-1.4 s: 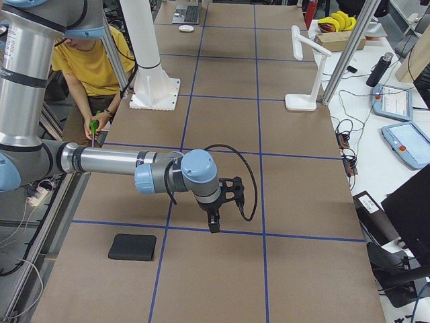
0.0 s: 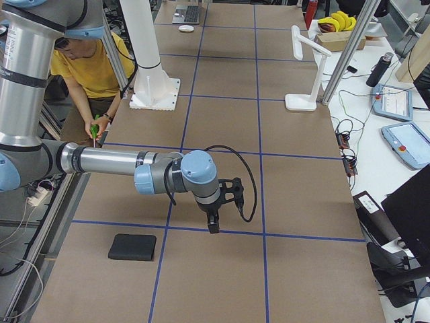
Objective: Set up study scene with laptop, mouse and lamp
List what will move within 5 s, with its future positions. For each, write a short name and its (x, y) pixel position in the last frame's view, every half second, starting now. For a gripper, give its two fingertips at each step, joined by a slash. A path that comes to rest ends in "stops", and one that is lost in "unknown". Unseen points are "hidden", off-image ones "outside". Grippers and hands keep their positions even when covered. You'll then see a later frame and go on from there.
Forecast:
grey laptop: (189, 11) (189, 11) (189, 11) (189, 11) (189, 11) (189, 11) (189, 11) (192, 11) (196, 10) (202, 9) (215, 11)

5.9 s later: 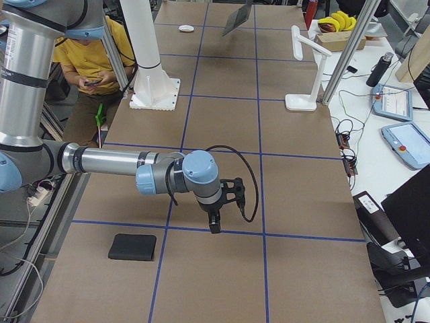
grey laptop: (240, 15) (246, 33) (252, 51) (259, 63) (259, 70) (259, 76) stops
robot's left gripper: outside outside (268, 15)/(269, 15) (274, 35)/(275, 35) (275, 49)/(276, 49) (277, 54)/(277, 54) (276, 57)/(277, 57) (273, 56)/(279, 55) (266, 44)/(281, 42) (258, 23)/(271, 21) (254, 8)/(261, 9)
robot's right gripper: (216, 204)/(218, 229) (216, 204)/(218, 228) (216, 204)/(218, 228) (216, 204)/(218, 228) (216, 204)/(218, 228) (216, 204)/(218, 228) (216, 204)/(218, 228) (216, 204)/(218, 228) (216, 204)/(218, 229) (213, 210)/(215, 234) (212, 212)/(213, 236)

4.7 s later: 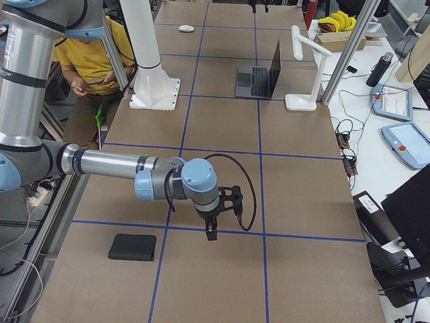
robot's left gripper: (256, 17)/(267, 16) (252, 4)/(258, 7) outside/(250, 4) outside/(247, 3) outside/(247, 3) outside/(247, 2) outside/(243, 4) outside/(239, 4) stops
robot's right gripper: (213, 211)/(215, 235) (211, 213)/(212, 237) (206, 217)/(203, 242) (213, 205)/(199, 226) (210, 215)/(192, 235) (197, 231)/(176, 249) (199, 229)/(173, 239) (188, 231)/(162, 237) (170, 238)/(145, 239) (165, 237)/(145, 236) (153, 249)/(134, 247)

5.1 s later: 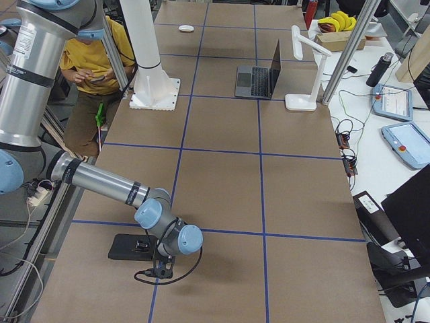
black mouse pad: (132, 247) (132, 247) (132, 247) (132, 247) (131, 247) (131, 247) (130, 247) (146, 237) (162, 226) (189, 198) (218, 164)
robot's right gripper: (153, 251)/(134, 249) (158, 254)/(140, 252) (157, 257)/(139, 254) (153, 257)/(135, 255) (146, 258)/(129, 257) (144, 258)/(128, 257) (141, 256)/(134, 256) (146, 248)/(145, 248) (167, 231)/(167, 231) (210, 197)/(210, 197) (242, 159)/(242, 159)

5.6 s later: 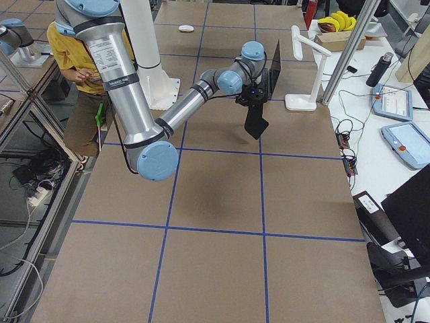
robot's right gripper: (250, 112)/(250, 112) (245, 98)/(245, 98) (255, 102)/(254, 102) (264, 106)/(264, 106) (270, 112)/(270, 112) (272, 115)/(272, 115) (266, 108)/(266, 108) (265, 110)/(265, 110) (268, 112)/(259, 113) (273, 106)/(258, 110) (268, 107)/(254, 115)

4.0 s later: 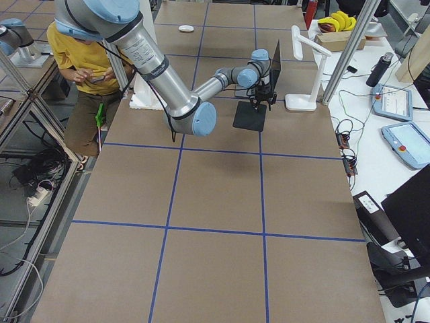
robot's left gripper: outside/(235, 3) outside/(236, 3) outside/(238, 0) outside (229, 1)/(227, 2) (217, 14)/(215, 18) (205, 14)/(202, 19) (199, 18)/(197, 22) (194, 21)/(191, 26) (191, 24)/(188, 30) (191, 28)/(188, 33)
robot's right gripper: (268, 112)/(260, 113) (273, 106)/(258, 110) (268, 107)/(254, 115) (259, 115)/(250, 126) (248, 136)/(246, 150) (241, 151)/(240, 166) (236, 155)/(235, 171) stops

